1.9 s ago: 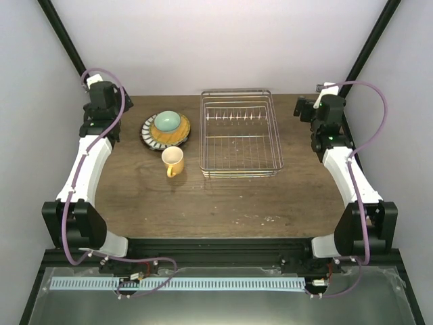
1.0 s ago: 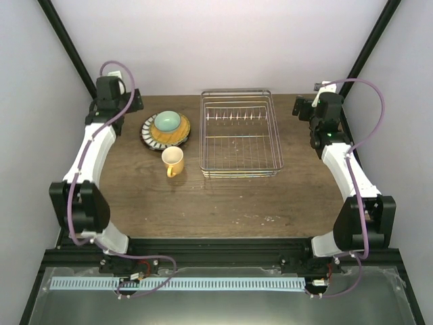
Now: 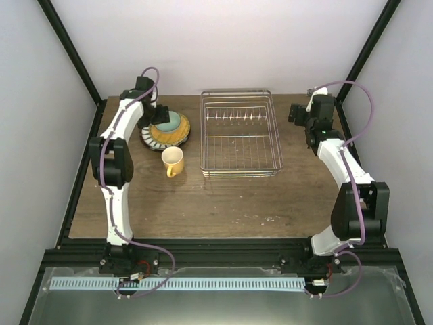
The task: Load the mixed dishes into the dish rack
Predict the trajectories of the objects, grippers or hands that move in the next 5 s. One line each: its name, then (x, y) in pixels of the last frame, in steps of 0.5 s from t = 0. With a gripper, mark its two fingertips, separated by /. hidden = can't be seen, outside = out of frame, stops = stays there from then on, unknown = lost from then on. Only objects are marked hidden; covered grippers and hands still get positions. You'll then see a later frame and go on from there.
pale green bowl: (167, 121) (167, 121) (172, 119) (170, 121) (164, 123) (174, 106) (192, 94) (201, 94) (204, 99) stops
robot's left gripper: (149, 124)/(167, 121) (151, 125)/(168, 122) (160, 123)/(161, 123) (163, 122)/(163, 122) (155, 127)/(156, 127) (165, 113)/(165, 113) (191, 98)/(191, 97) (194, 96)/(194, 95) (199, 105)/(199, 104) (201, 104)/(201, 104) (202, 102)/(202, 101)
robot's right gripper: (294, 106)/(320, 108) (294, 107)/(320, 108) (294, 107)/(320, 108) (293, 106)/(319, 109) (276, 106)/(298, 106) (255, 107)/(263, 108) (225, 110)/(225, 111) (222, 108)/(219, 111) (219, 101)/(214, 105) (215, 102)/(210, 106) (213, 103)/(209, 107)

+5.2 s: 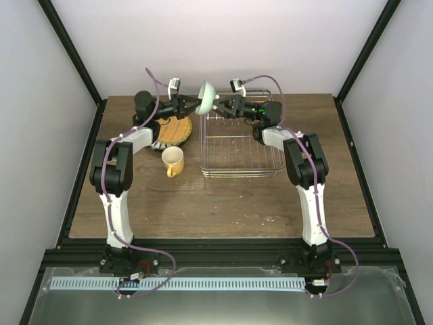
pale green bowl: (206, 98) (206, 100) (206, 100) (206, 99) (206, 98) (206, 98) (206, 101) (205, 103) (213, 101) (231, 87) (249, 134)
robot's left gripper: (202, 102)/(202, 102) (202, 103)/(202, 103) (202, 103)/(202, 103) (202, 103)/(202, 103) (201, 103)/(201, 102) (201, 102)/(201, 102) (202, 106)/(202, 105) (200, 112)/(202, 109) (178, 107)/(188, 102) (129, 107)/(152, 103) (128, 118)/(151, 114)
robot's right gripper: (214, 103)/(209, 106) (218, 101)/(214, 104) (218, 101)/(213, 104) (216, 102)/(211, 105) (215, 102)/(212, 103) (215, 102)/(212, 103) (215, 104)/(212, 106) (214, 105)/(211, 107) (220, 105)/(219, 107) (238, 85)/(244, 86) (250, 129)/(261, 130)

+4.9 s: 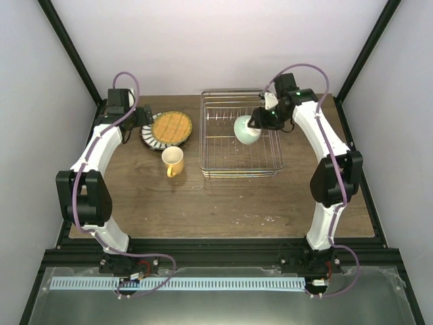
pale green bowl: (247, 129) (259, 162) stops
robot's left gripper: (128, 118)/(151, 114) (130, 123)/(152, 119) (131, 122)/(153, 119) (130, 122)/(152, 119) (129, 127)/(152, 124) (141, 151)/(164, 148) (141, 138)/(161, 133) (146, 134)/(163, 128) (151, 136)/(167, 130) (158, 131)/(161, 130) (158, 132)/(161, 130)
robot's right gripper: (249, 126)/(259, 127) (257, 157)/(269, 156) (258, 157)/(269, 157) (252, 154)/(267, 152) (248, 115)/(268, 114) (233, 102)/(250, 103) (237, 107)/(254, 107) (237, 113)/(253, 112) (237, 110)/(252, 109) (237, 111)/(253, 111) (233, 111)/(249, 110)

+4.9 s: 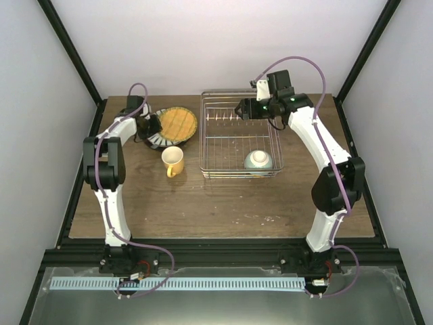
yellow woven plate: (177, 124) (161, 121) (169, 108) (195, 110) (200, 112) (205, 114) (213, 108) (243, 88) (266, 100) (267, 102) (269, 104)
robot's left gripper: (158, 131)/(161, 129) (145, 124)/(145, 124) (151, 112)/(151, 112) (175, 111)/(176, 111) (185, 114)/(186, 114) (185, 116)/(186, 115) (173, 114)/(186, 107) (140, 113)/(161, 107) (136, 115)/(157, 110) stops
robot's right gripper: (236, 111)/(252, 111) (226, 109)/(238, 109) (221, 114)/(231, 115) (210, 115)/(219, 116) (209, 113)/(214, 114) (211, 113)/(211, 113) (216, 106)/(216, 106) (249, 87)/(250, 87) (276, 104)/(277, 104) (279, 110)/(279, 110) (277, 104)/(278, 104)

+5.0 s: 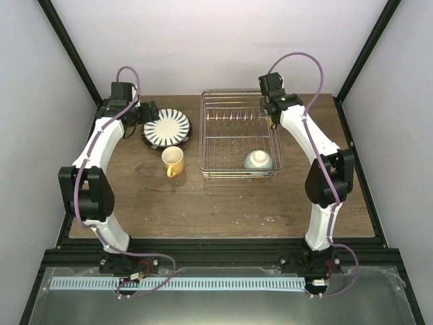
yellow woven plate: (269, 104) (267, 105) (263, 112) (261, 116) stops
robot's left gripper: (137, 117)/(158, 111) (138, 118)/(159, 113) (138, 119)/(159, 114) (139, 120)/(160, 115) (139, 121)/(160, 117) (123, 136)/(144, 129) (134, 137)/(150, 130) (143, 136)/(155, 131) (144, 136)/(156, 131) (145, 135)/(157, 130) (153, 131)/(153, 131)
robot's right gripper: (277, 104)/(278, 104) (274, 104)/(274, 104) (270, 110)/(270, 110) (265, 111)/(271, 111) (267, 104)/(277, 103) (272, 81)/(286, 81) (264, 88)/(278, 88) (263, 92)/(276, 91) (263, 92)/(276, 92) stops

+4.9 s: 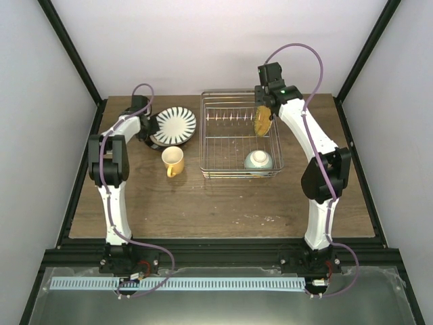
black and white striped plate: (173, 125) (168, 126) (162, 126) (161, 132) (161, 137) (161, 138) (162, 137) (162, 136) (162, 135) (160, 135) (159, 129)
robot's left gripper: (152, 132)/(153, 131) (153, 131)/(153, 131) (139, 124)/(139, 124) (138, 128)/(138, 128) (138, 143)/(138, 143) (137, 145)/(140, 144) (136, 149)/(144, 144) (138, 152)/(144, 145) (145, 146)/(146, 144) (143, 146)/(143, 145) (141, 138)/(141, 137)
robot's right gripper: (261, 94)/(274, 93) (244, 94)/(257, 93) (210, 100)/(222, 97) (191, 115)/(201, 113) (192, 119)/(202, 115) (193, 120)/(204, 116) (194, 122)/(205, 118) (195, 125)/(206, 120) (195, 125)/(207, 120) (194, 125)/(206, 120) (190, 126)/(201, 121)

